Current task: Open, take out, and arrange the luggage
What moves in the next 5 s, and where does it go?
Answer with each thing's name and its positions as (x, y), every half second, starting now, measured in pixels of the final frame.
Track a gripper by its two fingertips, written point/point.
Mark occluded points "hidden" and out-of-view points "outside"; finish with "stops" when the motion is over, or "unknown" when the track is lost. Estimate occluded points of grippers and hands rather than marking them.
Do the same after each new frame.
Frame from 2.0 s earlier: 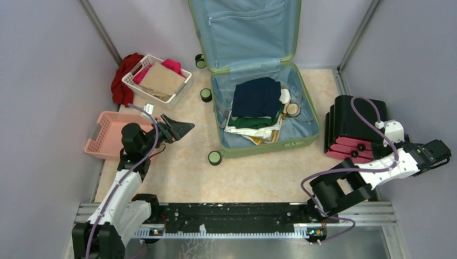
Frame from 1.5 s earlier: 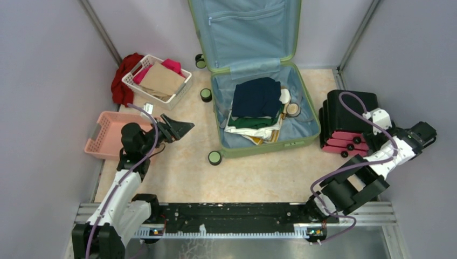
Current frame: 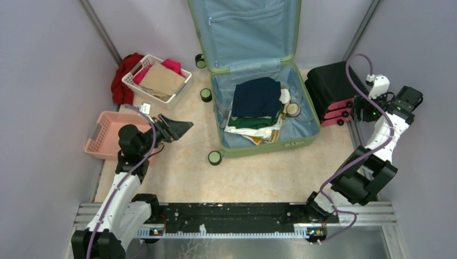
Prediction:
pink drawer with black knob: (341, 92) (341, 92) (341, 92) (341, 92) (341, 92) (341, 92) (342, 95) (344, 103) (347, 110) (348, 113) (349, 115)
right gripper: (353, 118)/(354, 102) (341, 119)/(348, 103) (345, 116)/(350, 101) (350, 112)/(352, 100) (349, 110)/(350, 101) (348, 108)/(350, 103) (350, 111)/(352, 106) (354, 119)/(355, 113) (354, 128)/(356, 121) (349, 134)/(353, 122) (341, 128)/(348, 116)

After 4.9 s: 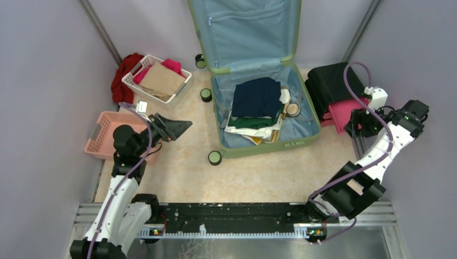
round beige cosmetic jar: (293, 109) (293, 109) (293, 109) (293, 109) (293, 109) (293, 109) (292, 107) hidden hidden (329, 107) (344, 112)
left gripper: (192, 122)/(191, 125) (191, 112)/(190, 115) (187, 128)/(184, 132) stops
right gripper: (346, 130)/(353, 117) (306, 112)/(315, 105) (283, 104)/(295, 112) (281, 107)/(295, 114) (282, 111)/(296, 114) (283, 110)/(296, 113) (283, 107)/(296, 112) (284, 104)/(296, 109) (294, 104)/(304, 112) (321, 106)/(330, 116) (338, 110)/(345, 120)

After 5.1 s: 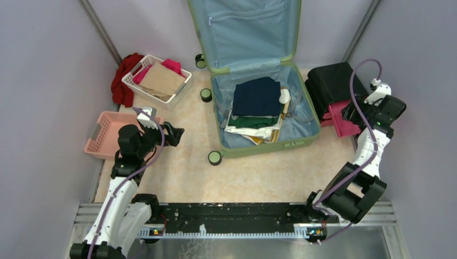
pink drawer with black knob: (351, 117) (351, 117) (351, 117) (351, 117) (351, 117) (351, 117) (350, 116) (348, 110) (344, 101) (341, 93) (341, 92)
right gripper: (342, 112)/(349, 121) (343, 111)/(350, 120) (343, 112)/(348, 123) (353, 112)/(353, 125) (358, 125)/(356, 140) (355, 139)/(353, 148) (360, 133)/(358, 139) (358, 127)/(357, 132) (356, 118)/(356, 123) (354, 110)/(355, 115) (351, 112)/(352, 118)

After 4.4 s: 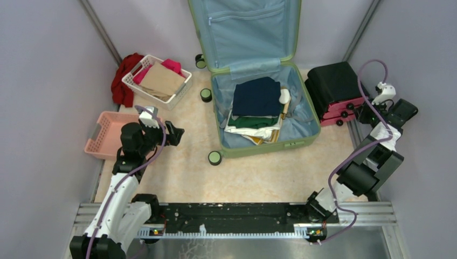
pink drawer with black knob: (336, 99) (336, 99) (336, 99) (336, 99) (336, 99) (343, 115) (345, 120) stops
right gripper: (355, 109)/(356, 114) (351, 111)/(352, 118) (347, 113)/(349, 121) (344, 114)/(346, 123) (345, 112)/(346, 117) (349, 127)/(351, 132) (353, 128)/(349, 136) (326, 107)/(333, 118) (304, 98)/(312, 107) (290, 94)/(298, 100) (281, 91)/(288, 95)

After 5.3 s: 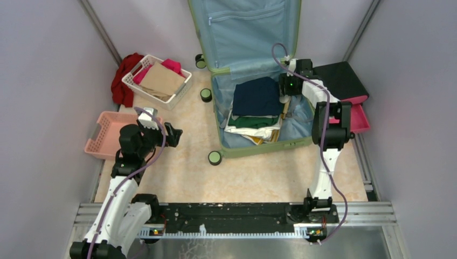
white bottle with tan cap: (285, 95) (285, 95) (284, 95) (283, 96) (283, 97) (296, 94) (323, 101) (342, 122) (351, 124) (347, 121) (346, 123)
right gripper: (281, 92)/(288, 95) (282, 90)/(288, 94) (281, 90)/(287, 94) (281, 91)/(287, 95) (281, 92)/(287, 97) (296, 90)/(301, 96) (324, 97)/(329, 106) (342, 120)/(346, 129) (352, 122)/(353, 131) (350, 116)/(351, 126) (350, 118)/(352, 128)

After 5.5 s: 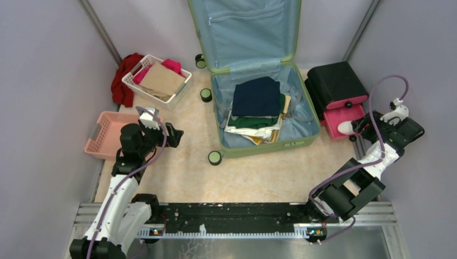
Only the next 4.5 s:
pink drawer with black knob: (346, 122) (346, 122) (346, 122) (346, 120) (345, 117) (341, 110) (337, 102) (336, 100) stops
white bottle with tan cap: (348, 127) (349, 128) (350, 128) (350, 125) (349, 121) (346, 115) (342, 109) hidden hidden hidden
right gripper: (353, 122)/(356, 132) (353, 130)/(353, 138) (353, 137)/(351, 144) (353, 134)/(352, 141) (352, 131)/(352, 136) (350, 123)/(351, 129) (347, 114)/(349, 119) (348, 110)/(350, 115) stops

